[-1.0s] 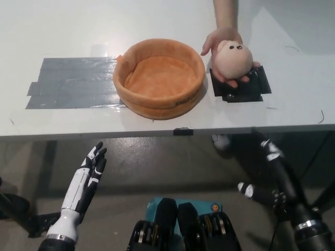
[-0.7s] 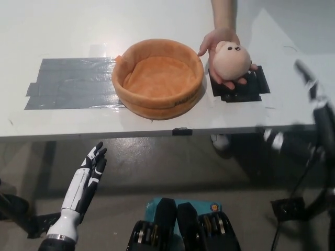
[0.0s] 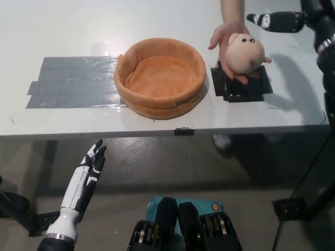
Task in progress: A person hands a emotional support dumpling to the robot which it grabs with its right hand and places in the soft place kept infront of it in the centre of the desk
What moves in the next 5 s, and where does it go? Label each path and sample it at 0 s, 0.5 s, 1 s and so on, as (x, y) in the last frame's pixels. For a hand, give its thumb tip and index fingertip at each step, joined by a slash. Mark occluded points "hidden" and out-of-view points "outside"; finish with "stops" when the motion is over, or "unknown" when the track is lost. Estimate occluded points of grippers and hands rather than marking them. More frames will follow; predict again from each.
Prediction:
pale pink plush dumpling: (244, 53) (245, 51) (244, 49) (241, 48) (238, 45) hidden (154, 13) (150, 58) (152, 63) stops
left robot hand: (103, 157)/(101, 140) (104, 155)/(102, 138) (104, 154)/(102, 136) (106, 154)/(102, 135) (106, 153)/(102, 135) (106, 151)/(102, 133) (106, 151)/(103, 133) (109, 150)/(106, 132) (118, 151)/(108, 131) (121, 150)/(109, 130) (117, 147)/(109, 130)
right robot hand: (247, 17)/(283, 0) (229, 33)/(240, 0) (230, 66)/(236, 13) (234, 71)/(241, 27) (230, 45)/(240, 20) (220, 0)/(229, 0) (143, 32)/(152, 0) (140, 77)/(146, 33) (135, 58)/(149, 9) (152, 41)/(183, 0) (209, 113)/(241, 37)
human hand: (210, 49)/(232, 78) (208, 47)/(232, 75) (207, 46)/(232, 76) (206, 44)/(222, 82) (204, 41)/(217, 79) outside outside outside outside outside outside

